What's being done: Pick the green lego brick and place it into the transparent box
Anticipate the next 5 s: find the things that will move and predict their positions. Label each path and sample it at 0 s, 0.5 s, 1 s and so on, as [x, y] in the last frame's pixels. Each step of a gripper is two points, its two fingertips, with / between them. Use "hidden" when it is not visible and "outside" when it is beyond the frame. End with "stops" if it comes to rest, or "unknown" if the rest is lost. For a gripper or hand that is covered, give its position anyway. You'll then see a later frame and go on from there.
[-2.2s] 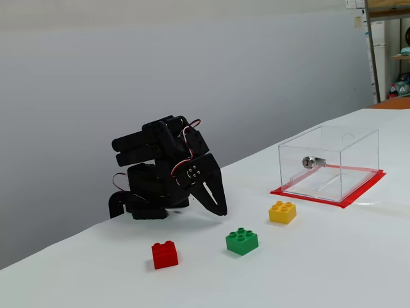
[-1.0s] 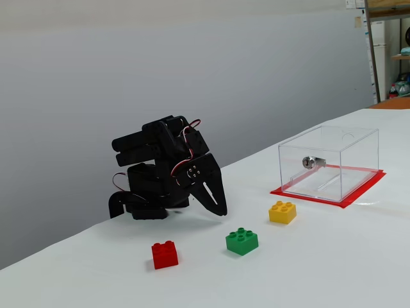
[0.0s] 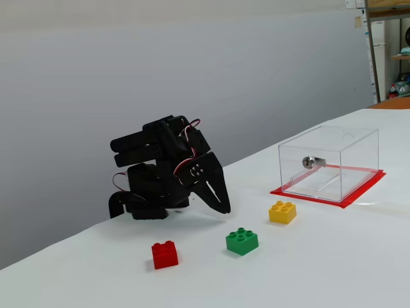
gripper: [228, 214]/[228, 214] [233, 200]/[232, 200] [230, 180]/[230, 180] [234, 196]/[234, 196] [233, 215]/[233, 216] [238, 224]/[217, 234] [255, 217]/[228, 234] [254, 225]/[229, 244] [248, 238]/[222, 259] [248, 239]/[222, 259] [248, 242]/[238, 250]

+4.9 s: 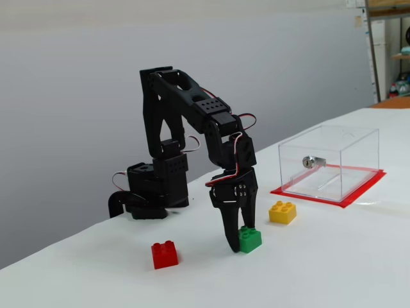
green lego brick: [247, 239] [250, 229] [255, 170] [263, 124] [295, 110] [321, 108] [326, 113] [334, 139] [345, 171] stops
gripper: [248, 242]/[235, 252] [248, 238]/[238, 246] [260, 182]/[249, 187] [265, 142]/[252, 146] [301, 126]/[298, 130] [318, 117]/[322, 121] [313, 125]/[320, 128] [312, 127]/[324, 131] [312, 127]/[324, 131] [311, 120]/[311, 121] [288, 107]/[288, 107]

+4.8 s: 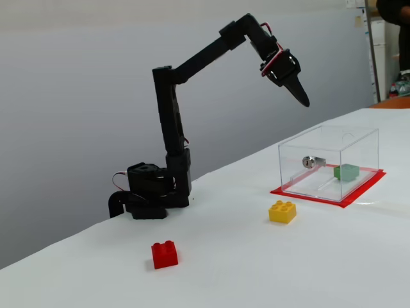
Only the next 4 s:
gripper: [302, 112]/[302, 112] [257, 108]/[257, 108] [233, 128]/[233, 128] [231, 167]/[231, 167] [232, 203]/[232, 204] [238, 214]/[238, 214] [220, 218]/[220, 218] stops

